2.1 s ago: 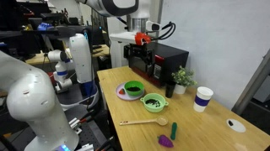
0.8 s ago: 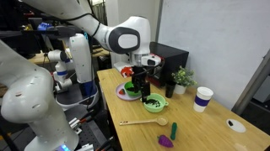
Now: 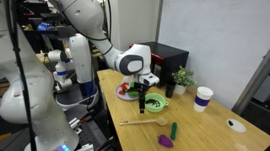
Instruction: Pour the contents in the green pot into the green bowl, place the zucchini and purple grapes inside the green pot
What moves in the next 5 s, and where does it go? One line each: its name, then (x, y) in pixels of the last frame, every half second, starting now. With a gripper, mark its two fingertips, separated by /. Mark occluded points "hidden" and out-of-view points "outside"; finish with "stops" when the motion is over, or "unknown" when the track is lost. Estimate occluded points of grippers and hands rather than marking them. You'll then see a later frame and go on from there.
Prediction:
gripper: (143, 112)/(142, 103) (149, 109)/(149, 100) (150, 109)/(149, 100) (150, 111)/(150, 101) (149, 114)/(151, 104) (150, 112)/(152, 102) (151, 116)/(154, 107) (152, 115)/(155, 105) (153, 113)/(155, 108) (154, 111)/(155, 110) (155, 107)/(155, 106)

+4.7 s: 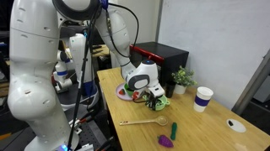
light green pot: (157, 102) (156, 97) (155, 92) (152, 88) (147, 85) (143, 84) (141, 84) stops
gripper: (154, 110)/(154, 109) (156, 106)/(156, 105) (157, 100)/(156, 99) (156, 95)/(155, 95) (154, 91)/(154, 90) (153, 89)/(152, 88) (152, 86)/(151, 86) stops

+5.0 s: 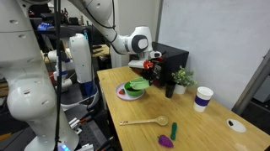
light green pot: (140, 83) (141, 84) (144, 79) (145, 76) (145, 74) (145, 72) stops
gripper: (151, 85)/(150, 85) (152, 84)/(151, 84) (154, 76)/(153, 76) (154, 73)/(153, 73) (153, 70)/(153, 70) (152, 67)/(152, 68) (151, 65)/(151, 65) (150, 64)/(149, 65) (151, 63)/(150, 64) (149, 62)/(149, 63) (147, 61)/(147, 62)

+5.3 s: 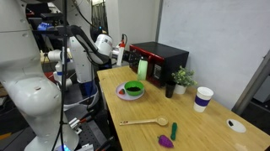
light green pot: (143, 70) (140, 68) (140, 67) (139, 66) (137, 67) (137, 68) (136, 69) (136, 70) (136, 68) stops
gripper: (145, 61)/(145, 62) (142, 59)/(142, 60) (141, 56)/(141, 58) (140, 55)/(140, 57) (137, 57)/(137, 58) (135, 58)/(135, 59) (134, 61)/(134, 62) (134, 61)/(134, 62) (134, 58)/(134, 59) stops

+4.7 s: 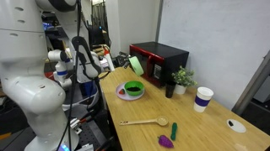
light green pot: (136, 66) (139, 68) (141, 69) (144, 71) (143, 74) (141, 78) (141, 80) (145, 81) (148, 84) (148, 88) (148, 93)
gripper: (133, 57)/(134, 58) (132, 57)/(133, 58) (133, 57)/(133, 58) (144, 61)/(144, 62) (148, 66)/(148, 67) (148, 71)/(147, 72) (150, 73)/(149, 74) (154, 76)/(153, 77) (159, 83)/(158, 83) (158, 90)/(157, 90) (158, 97)/(158, 97)

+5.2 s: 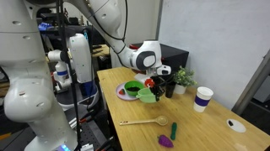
light green pot: (148, 95) (149, 99) (150, 102) (150, 104) (151, 105) stops
gripper: (158, 100)/(157, 100) (157, 106)/(156, 105) (157, 110)/(156, 109) (157, 111)/(156, 110) (157, 111)/(157, 110) (158, 114)/(155, 109) (165, 112)/(157, 104) (174, 107)/(162, 101) (181, 115)/(166, 109) (178, 126)/(163, 119) (178, 129)/(163, 122)

